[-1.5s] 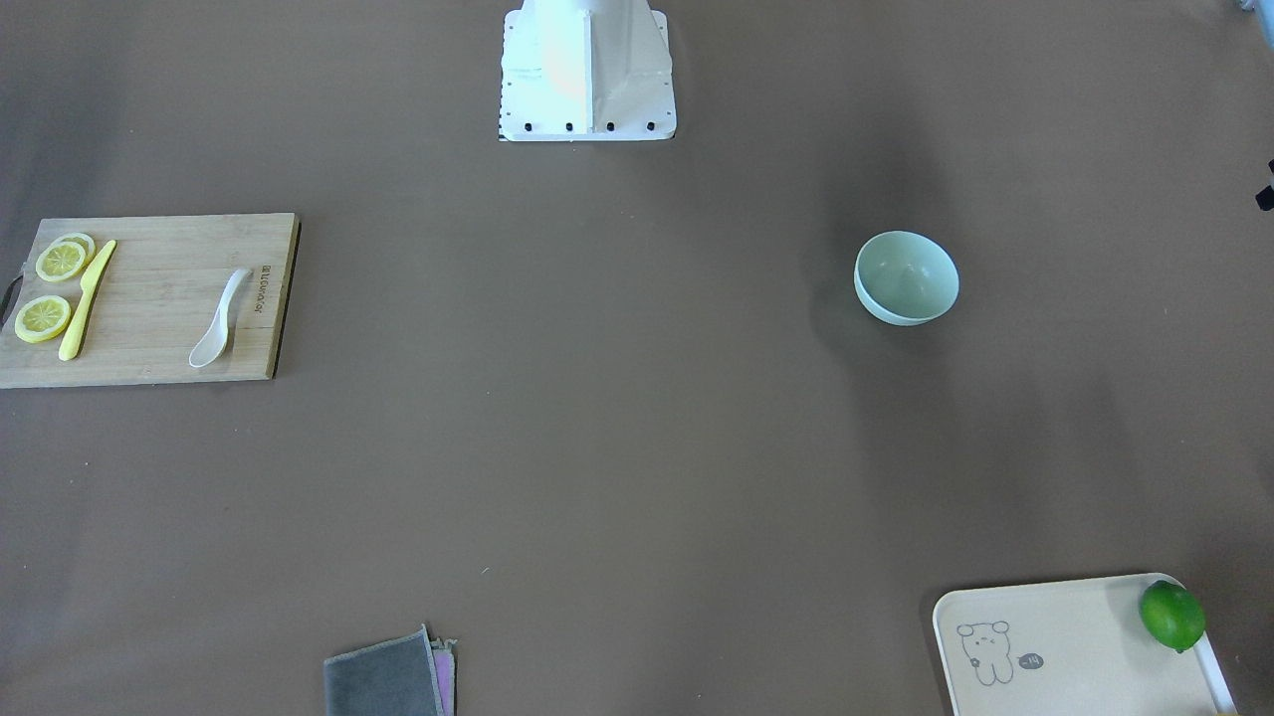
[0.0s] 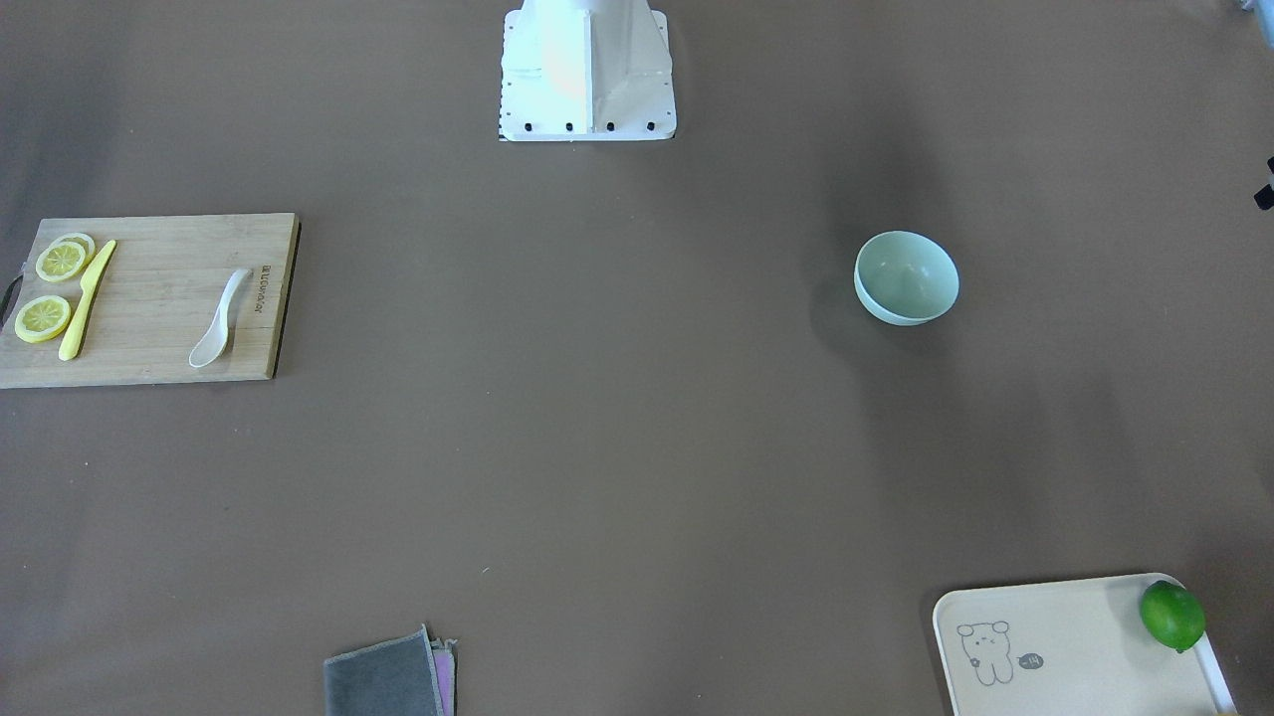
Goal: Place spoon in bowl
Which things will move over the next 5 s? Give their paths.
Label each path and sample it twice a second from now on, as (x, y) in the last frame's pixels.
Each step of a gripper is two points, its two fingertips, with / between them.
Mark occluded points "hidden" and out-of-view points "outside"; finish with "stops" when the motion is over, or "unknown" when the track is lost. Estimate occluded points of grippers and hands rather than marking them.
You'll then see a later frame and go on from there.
pale green bowl: (906, 278) (906, 278) (906, 278) (906, 278) (906, 278) (906, 278) (906, 278) (906, 278) (848, 277) (782, 275) (691, 270)
robot's left gripper: outside/(1263, 204) outside/(1263, 204) outside/(1261, 202) outside/(1256, 199) (1240, 230)/(1175, 218) (1087, 261)/(1027, 253) (999, 270)/(942, 260) (970, 279)/(924, 269) (943, 278)/(936, 276) (884, 276)/(882, 276) (722, 268)/(719, 268)
robot's right gripper: outside outside outside outside outside outside outside outside outside (42, 255)/outside (123, 251)/(58, 272)

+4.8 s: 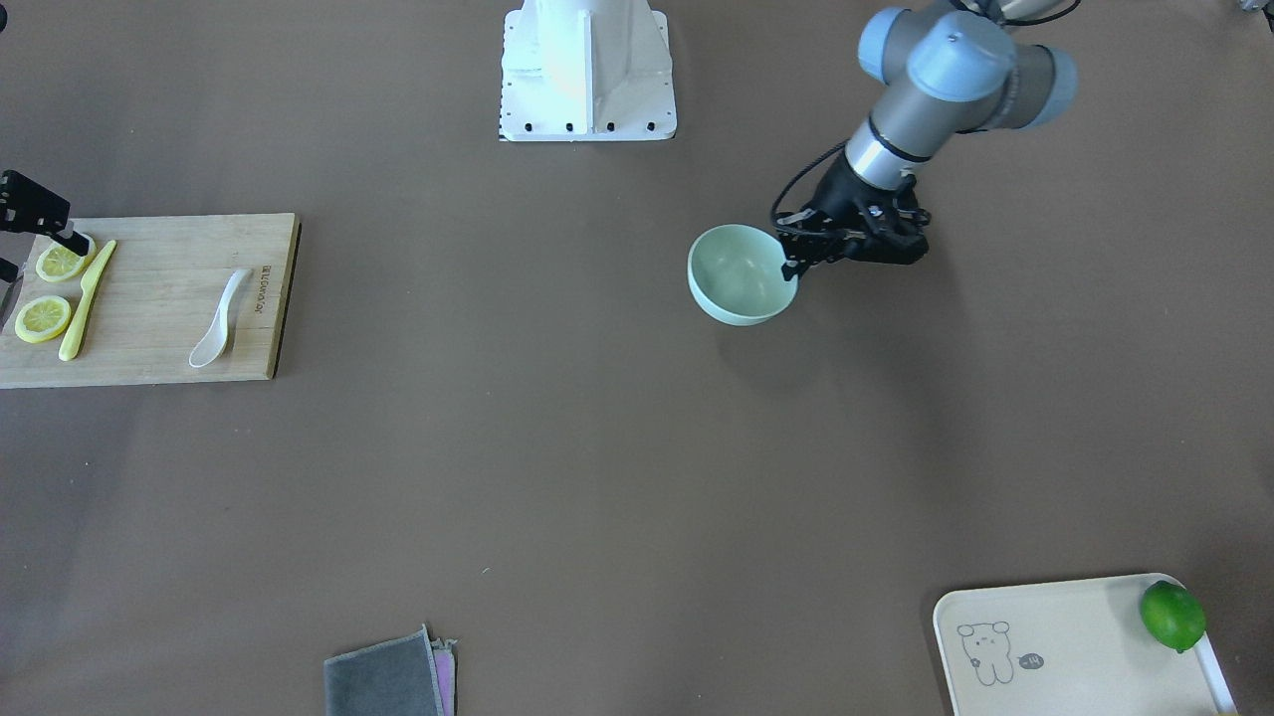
pale green bowl: (742, 274) (614, 264) (592, 271) (586, 280) stops
white ceramic spoon: (219, 322) (219, 322) (219, 322) (219, 322) (219, 323) (222, 326) (224, 329) (231, 330) (254, 324) (383, 286) (525, 246)
robot's left gripper: (790, 278)/(788, 277) (662, 260)/(659, 260) (638, 271)/(635, 271) (638, 275)/(635, 275) (642, 276)/(633, 276) (670, 272)/(611, 275) (674, 271)/(608, 274) (674, 271)/(609, 274) (675, 266)/(609, 268) (750, 271)/(681, 270) (875, 298)/(803, 293)
robot's right gripper: (86, 250)/(21, 274) (180, 257)/(115, 274) (243, 266)/(181, 277) (247, 289)/(189, 294) (253, 302)/(195, 304) (250, 306)/(198, 307) (248, 307)/(220, 308) (245, 306)/(239, 306) (268, 297)/(263, 297) (380, 276)/(376, 277) (549, 213)/(545, 214)

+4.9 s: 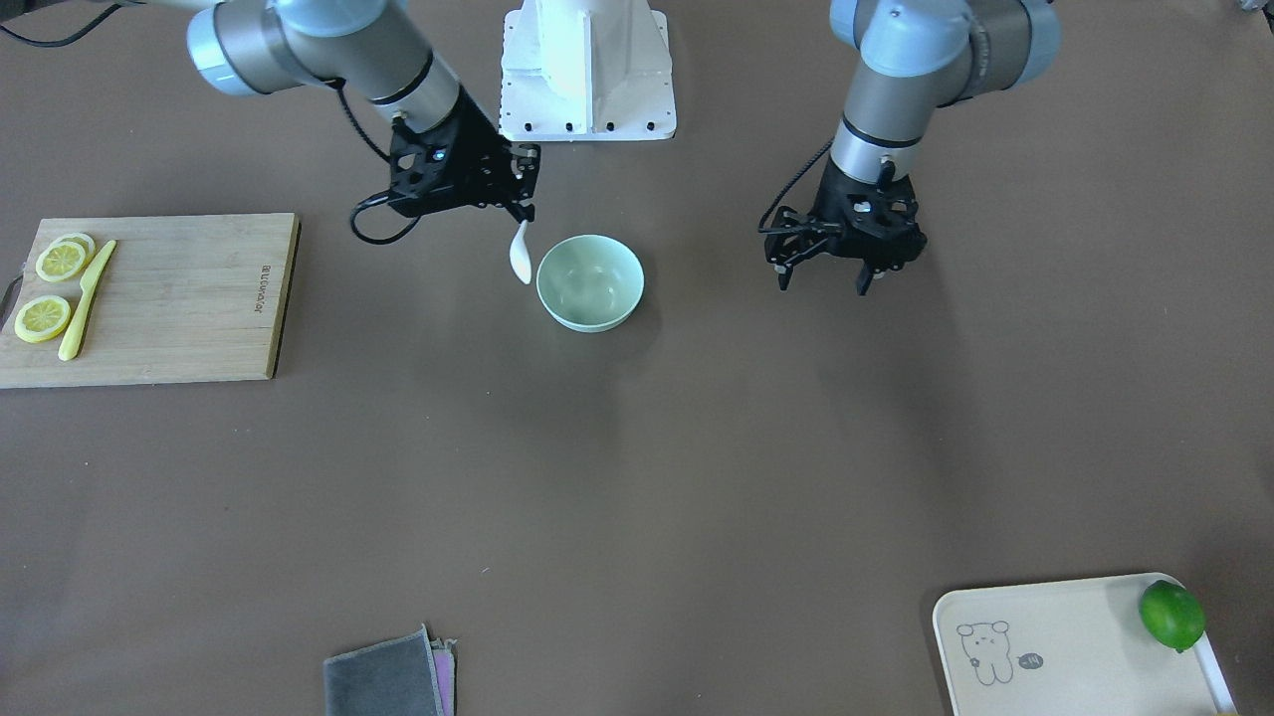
white ceramic spoon: (522, 245) (546, 256) (569, 266) (587, 274) stops
robot's left gripper: (855, 293)/(784, 288) (942, 313)/(868, 305) (944, 312)/(870, 304) (948, 313)/(873, 305) (1065, 307)/(989, 293) (1221, 273)/(1148, 254) outside/(1216, 231) outside/(1251, 232) outside/(1254, 230) outside/(1249, 220) outside/(1258, 226)
robot's right gripper: (532, 221)/(527, 222) (602, 209)/(598, 209) (602, 232)/(588, 234) (586, 247)/(529, 255) (328, 323)/(256, 336) (35, 363)/outside outside outside outside outside outside

